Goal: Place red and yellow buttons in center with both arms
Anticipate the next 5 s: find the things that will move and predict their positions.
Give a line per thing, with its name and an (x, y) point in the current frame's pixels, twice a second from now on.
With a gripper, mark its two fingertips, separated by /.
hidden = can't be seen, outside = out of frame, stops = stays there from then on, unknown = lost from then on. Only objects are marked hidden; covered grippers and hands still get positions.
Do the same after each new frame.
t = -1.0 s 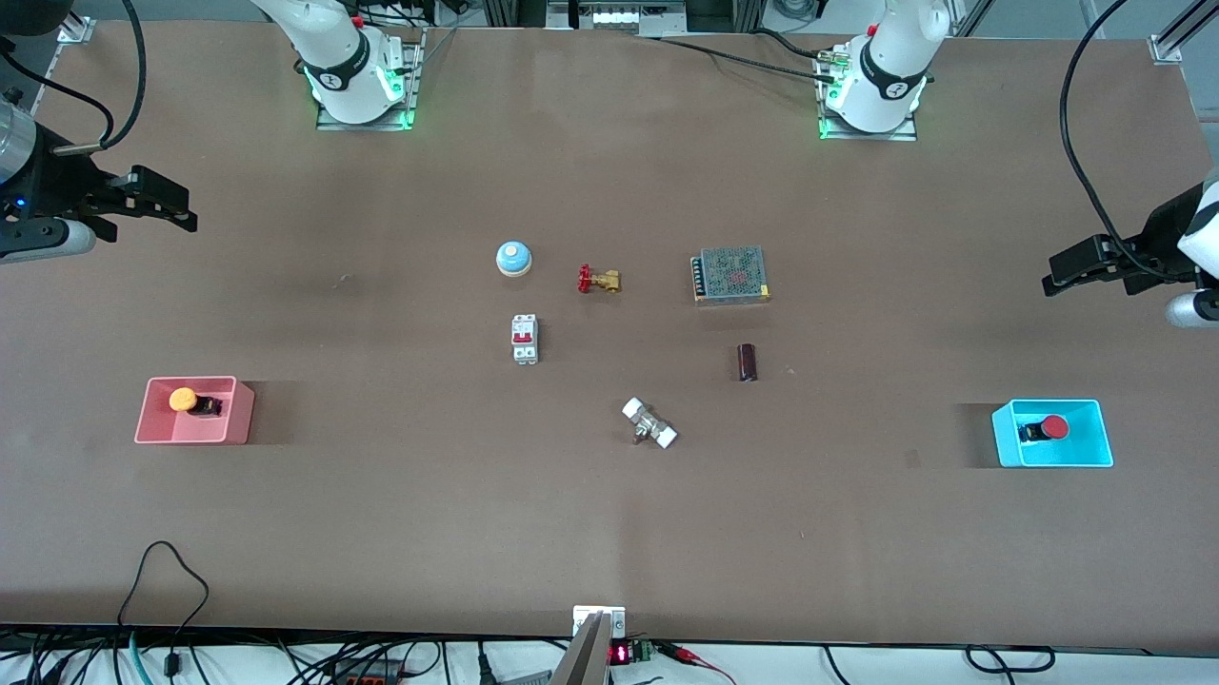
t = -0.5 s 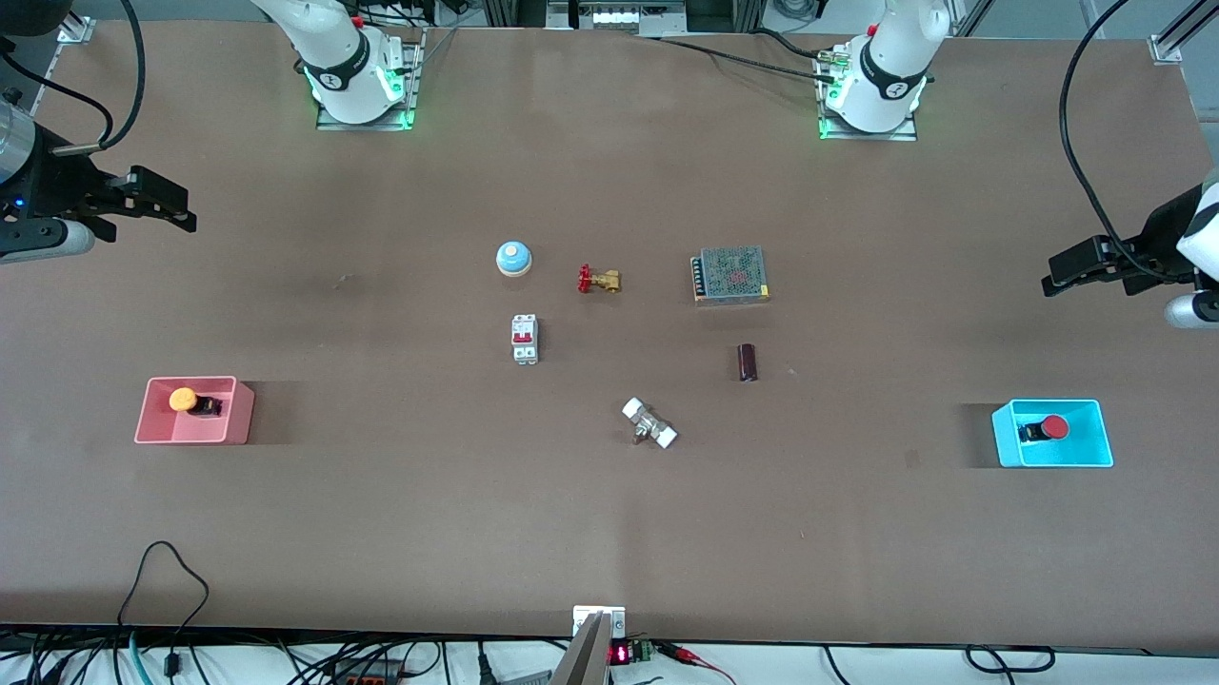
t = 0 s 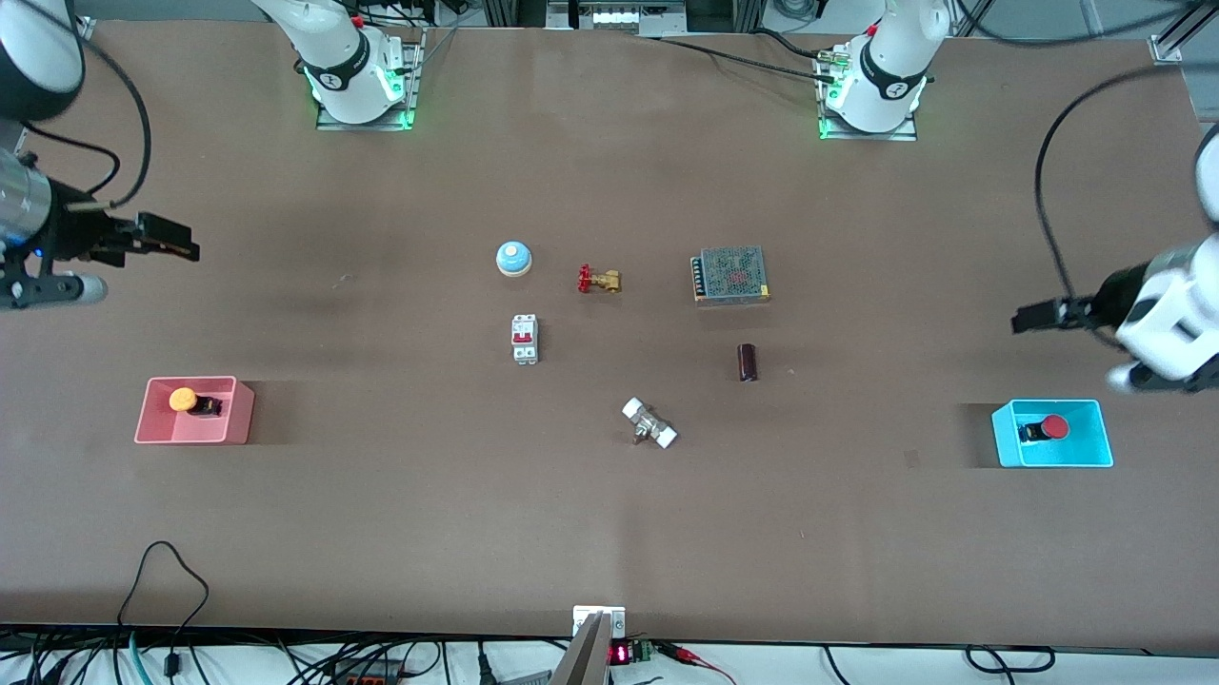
yellow push button: (194, 401) (194, 401) (194, 401) (194, 401) (194, 401) (194, 401) (194, 401) (194, 401) (194, 401) (171, 360) (305, 342)
robot's left gripper: (1016, 325)/(1082, 322) (1017, 394)/(1072, 385) (1014, 419)/(1061, 405) (1026, 427)/(1076, 419) (1026, 420)/(1076, 419) (1021, 422)/(1071, 421) (1022, 420)/(1065, 420) (1028, 420)/(1056, 421) stops
robot's right gripper: (125, 260)/(193, 254) (104, 348)/(167, 340) (116, 402)/(175, 397) (139, 418)/(196, 413) (152, 405)/(208, 400) (148, 409)/(205, 404) (159, 409)/(214, 404) (172, 410)/(210, 407) (182, 411)/(204, 408) (159, 367)/(183, 363) (299, 349)/(320, 347)

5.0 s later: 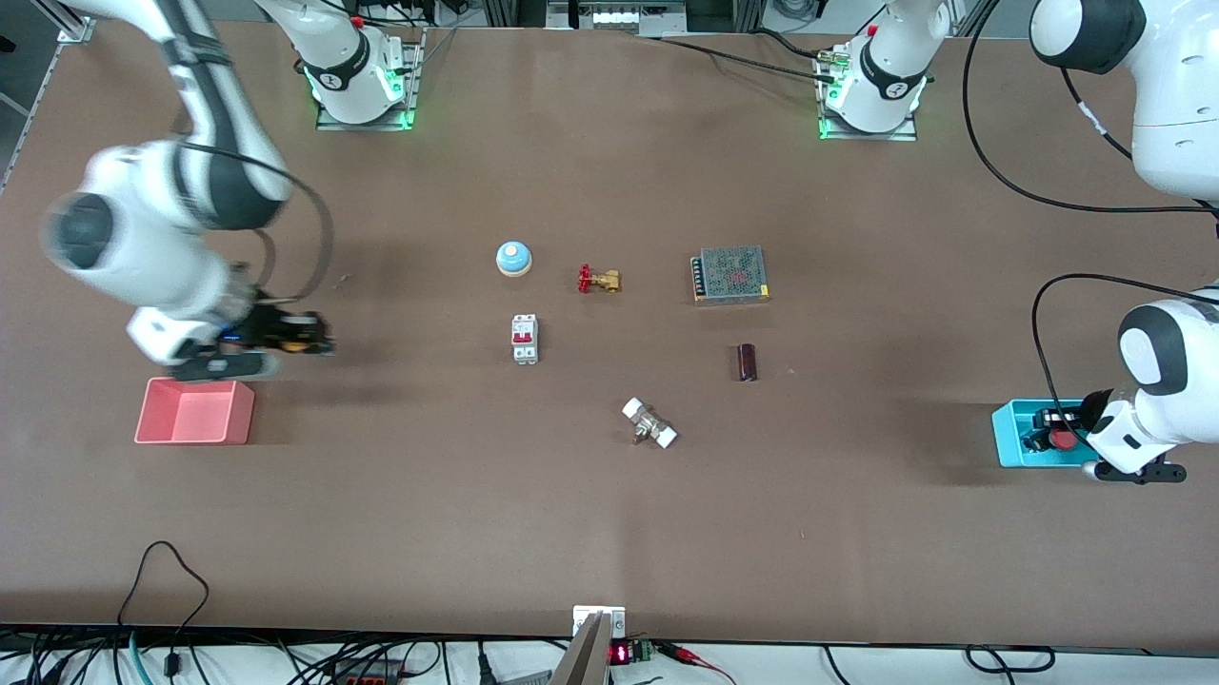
yellow push button: (305, 342) (390, 337) (420, 340) stops
red push button: (1051, 438) (1055, 444) (1055, 445) (1053, 445) (1053, 445) (1065, 451) (1037, 408) (949, 360) (894, 356) (878, 356) (872, 354)
robot's left gripper: (1035, 423)/(1054, 423) (1042, 433)/(1065, 434) (1043, 435)/(1068, 436) (1035, 439)/(1063, 439) (1035, 439)/(1060, 439) (1047, 444)/(1067, 444) (1045, 387)/(1066, 388) (920, 346)/(940, 348) (886, 350)/(905, 349) (865, 349)/(882, 345) (872, 371)/(912, 363)
robot's right gripper: (299, 349)/(320, 347) (378, 345)/(398, 343) (406, 344)/(428, 344) (404, 345)/(431, 344) (377, 354)/(422, 354) (183, 258)/(255, 262) (109, 237)/(187, 237) (100, 237)/(177, 238) (103, 235)/(180, 236) (113, 222)/(190, 222) (151, 215)/(228, 209)

